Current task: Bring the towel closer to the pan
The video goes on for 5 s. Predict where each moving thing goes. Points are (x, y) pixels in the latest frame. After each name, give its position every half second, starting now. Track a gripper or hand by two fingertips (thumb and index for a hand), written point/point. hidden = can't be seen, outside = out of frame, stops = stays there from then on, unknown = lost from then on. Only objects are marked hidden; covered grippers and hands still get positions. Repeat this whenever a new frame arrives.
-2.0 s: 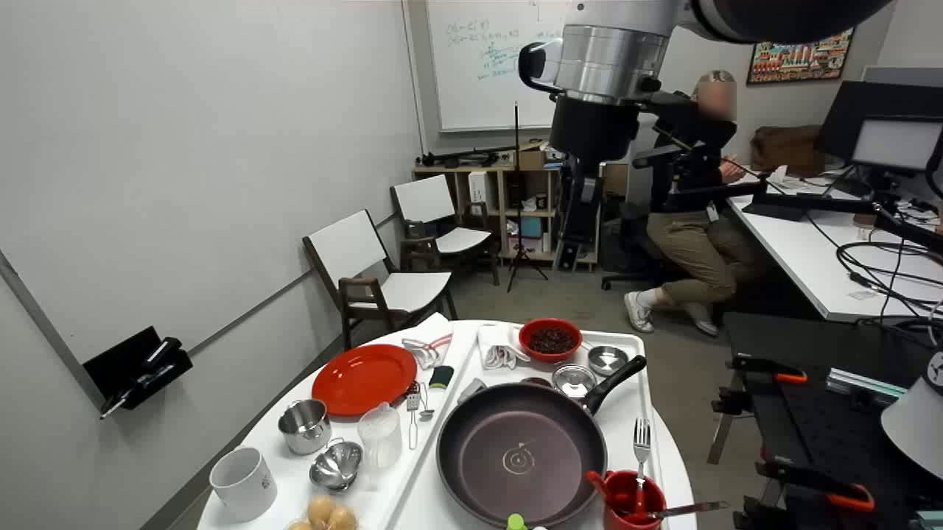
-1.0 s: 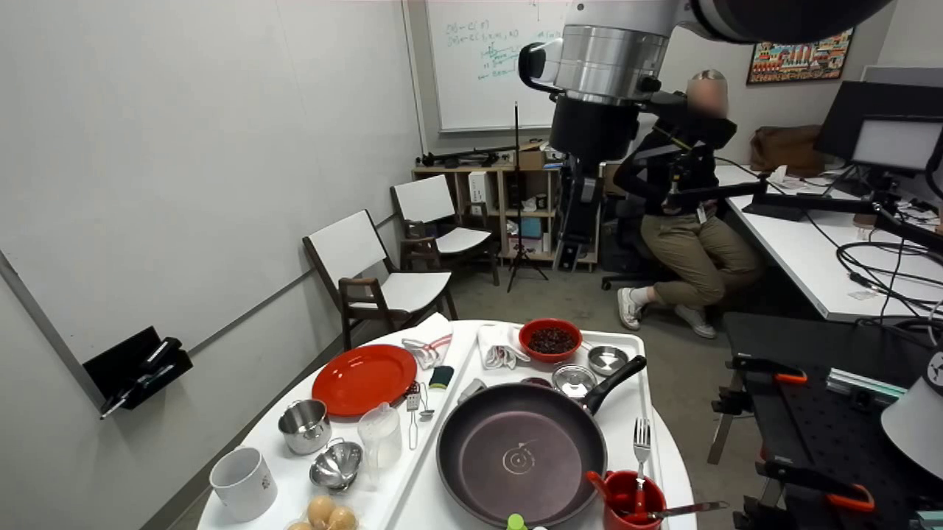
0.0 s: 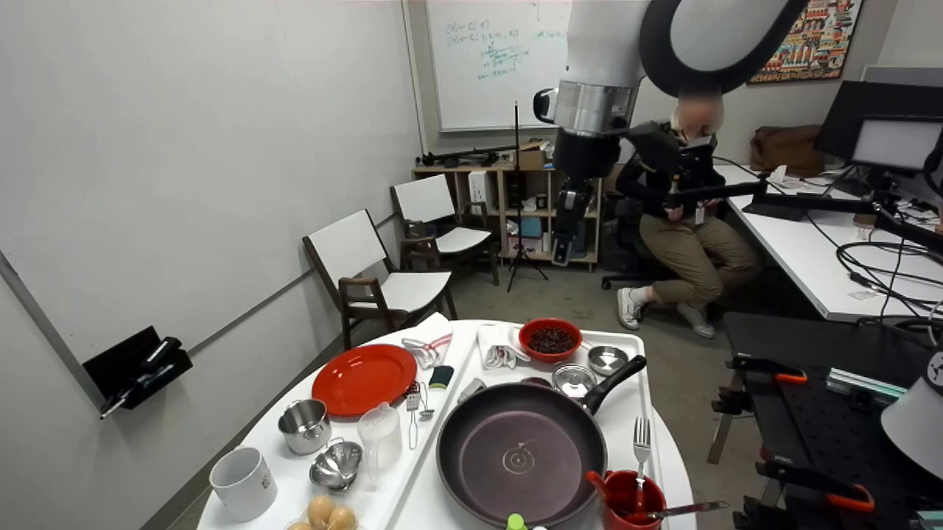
operator's hand: outside outside outside outside outside (869, 240)/(869, 253) (847, 244)/(840, 258) (857, 261)/(854, 278) (872, 275)/(870, 288) (869, 273)/(868, 286) (861, 273)/(858, 287)
gripper: (568, 238)/(558, 263) (578, 233)/(559, 251) (570, 241)/(552, 256) (564, 281)/(551, 300) (560, 288)/(547, 306) (543, 285)/(524, 299) (525, 300)/(498, 308) (517, 312)/(486, 316) (523, 331)/(492, 338) (528, 336)/(499, 345) (517, 324)/(489, 334)

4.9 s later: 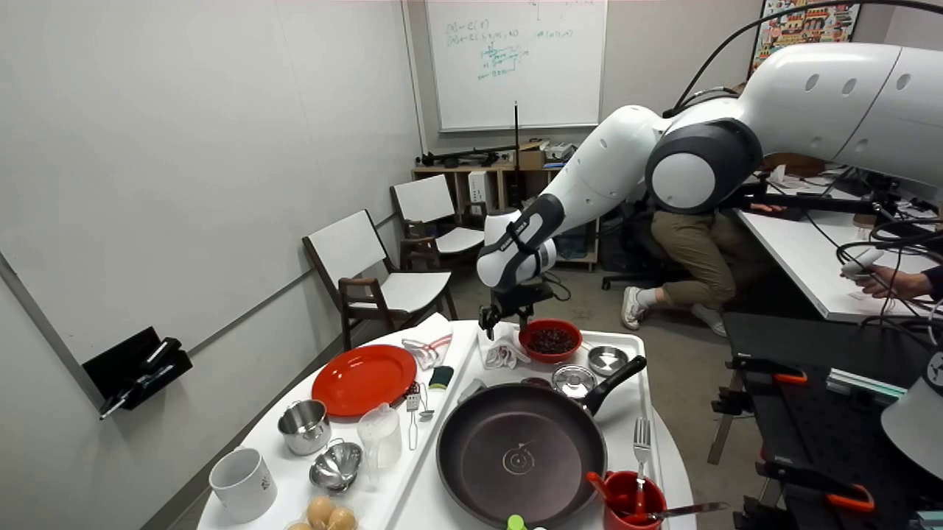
white striped towel: (500, 349) (500, 349) (500, 349) (500, 349) (500, 347) (500, 347) (500, 349) (501, 350) (497, 352) (485, 363) (473, 374)
operator's hand: (860, 268)/(858, 283) (862, 285)/(859, 300) (862, 282)/(856, 298) (870, 270)/(866, 285) (887, 262)/(883, 278) (904, 262)/(897, 279) (911, 266)/(903, 283) (910, 272)/(898, 290) (927, 287)/(914, 305) outside outside
gripper: (522, 328)/(493, 338) (502, 328)/(474, 337) (496, 344)/(469, 354) (492, 333)/(466, 343) (496, 325)/(470, 336) (503, 322)/(477, 333) (514, 330)/(488, 341) (515, 338)/(497, 345) (501, 345)/(496, 347) (486, 363)/(482, 365) (483, 380)/(479, 383)

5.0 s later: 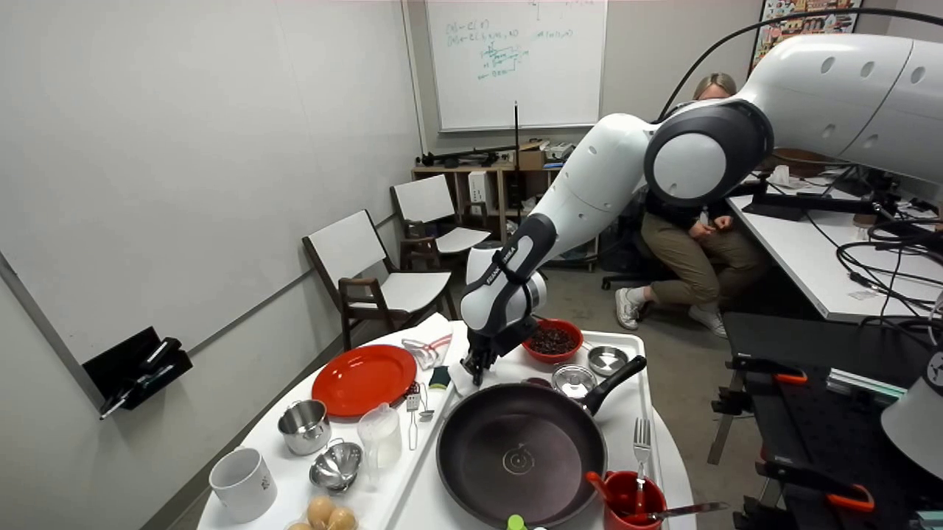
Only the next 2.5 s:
white striped towel: (473, 374) (469, 391) (470, 399) stops
black frying pan: (523, 451) (531, 463) (536, 473) stops
red cup with utensils: (632, 504) (640, 513) (632, 529) stops
gripper: (483, 380)/(479, 383) (481, 396)/(478, 400) (486, 401)/(483, 405) (496, 399)/(487, 413) (501, 386)/(486, 409) (503, 354)/(488, 376)

